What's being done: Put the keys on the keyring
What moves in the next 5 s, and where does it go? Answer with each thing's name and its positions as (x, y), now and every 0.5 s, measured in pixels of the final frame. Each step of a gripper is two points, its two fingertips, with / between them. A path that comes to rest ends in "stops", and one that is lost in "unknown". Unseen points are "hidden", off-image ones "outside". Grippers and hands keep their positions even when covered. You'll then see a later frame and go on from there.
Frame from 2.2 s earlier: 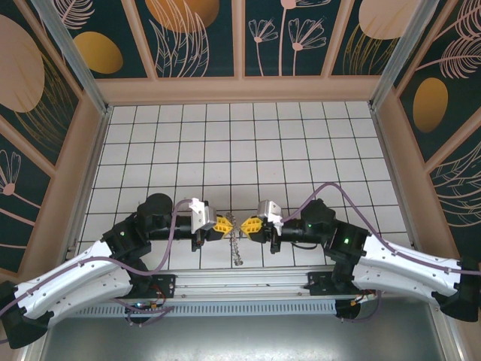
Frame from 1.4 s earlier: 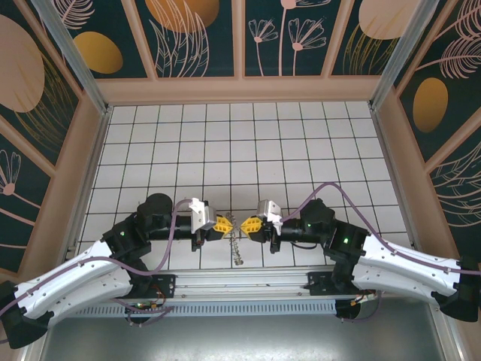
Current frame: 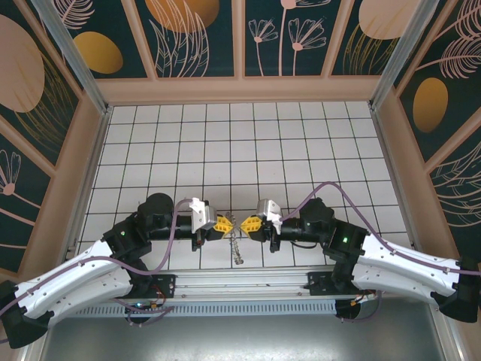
robot's right gripper: (242, 227)/(242, 227) (241, 227)/(241, 227) (241, 226)/(241, 226) (241, 224)/(241, 224) (240, 222)/(240, 222) (242, 216)/(242, 216) (245, 219)/(245, 218) (245, 227)/(246, 227) (244, 231)/(244, 231) stops

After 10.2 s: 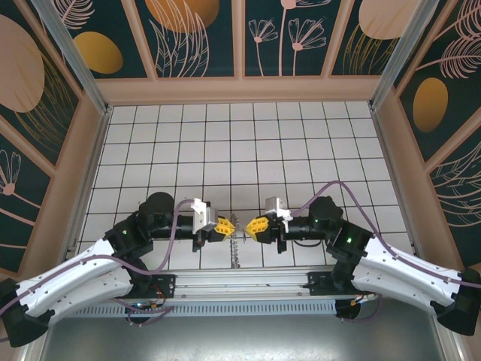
metal ring plate with keyrings: (234, 241) (238, 237) (232, 228) (226, 232) stops
silver key with black loop: (245, 235) (251, 226) (261, 215) (270, 212) (272, 215) (273, 218) (271, 220) (267, 222) stops
robot's left gripper: (234, 229)/(234, 229) (236, 224)/(236, 224) (232, 216)/(232, 216) (242, 214)/(242, 214) (238, 208)/(244, 214) (231, 205)/(240, 214) (230, 212)/(239, 221) (232, 213)/(239, 220) (244, 212)/(250, 217) (244, 214)/(250, 218) (242, 215)/(247, 219)
robot's right gripper: (247, 230)/(247, 229) (254, 222)/(254, 222) (265, 209)/(266, 209) (273, 207)/(273, 207) (279, 205)/(280, 205) (277, 211)/(278, 211) (273, 220)/(275, 220) (272, 214)/(282, 213) (274, 212)/(291, 211) (274, 208)/(295, 208) (276, 208)/(296, 208)

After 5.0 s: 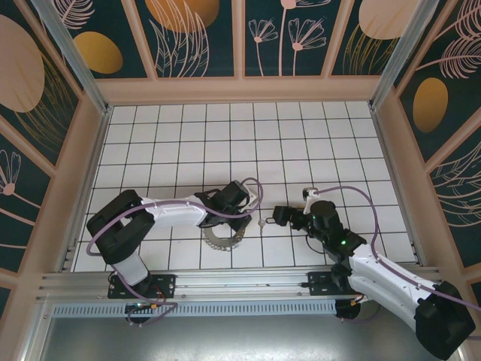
metal ring plate with keyrings: (224, 230) (231, 230) (239, 230) (247, 230) (224, 237) (229, 241) (237, 241) (238, 240) (232, 244) (236, 244) (240, 244)
robot's left gripper: (242, 215)/(247, 219) (246, 216)/(246, 217) (240, 215)/(240, 215) (236, 220)/(236, 220) (233, 223)/(233, 223) (233, 227)/(233, 227) (234, 229)/(234, 229) (234, 230)/(234, 230) (234, 230)/(234, 231) (231, 221)/(232, 231) (236, 221)/(236, 227)
robot's right gripper: (276, 207)/(296, 208) (276, 208)/(296, 209) (274, 210)/(289, 208) (260, 220)/(263, 211) (242, 232)/(243, 225) (241, 233)/(244, 223) (238, 233)/(241, 225) (236, 232)/(237, 226) (235, 231)/(235, 230) (243, 228)/(243, 228) (247, 230)/(248, 229)

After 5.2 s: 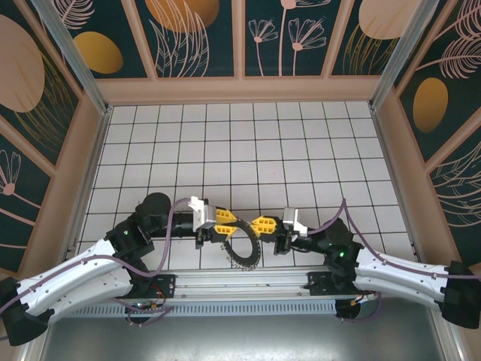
metal ring plate with keyrings: (242, 244) (241, 243) (242, 242) (242, 241) (243, 240) (242, 240) (237, 239) (238, 238) (239, 234) (238, 237) (235, 243)
robot's left gripper: (236, 220)/(237, 228) (241, 218)/(241, 226) (244, 218)/(244, 225) (247, 216)/(247, 223) (249, 217)/(249, 222) (247, 220)/(247, 220) (241, 219)/(241, 219) (239, 222)/(239, 222) (238, 227)/(238, 227) stops
robot's right gripper: (251, 225)/(251, 224) (252, 223)/(252, 223) (251, 223)/(251, 222) (252, 221)/(252, 220) (253, 219)/(253, 218) (252, 221)/(254, 214) (251, 223)/(257, 210) (244, 232)/(249, 219) (244, 230)/(247, 223) (242, 233)/(244, 226) (240, 230)/(240, 229)

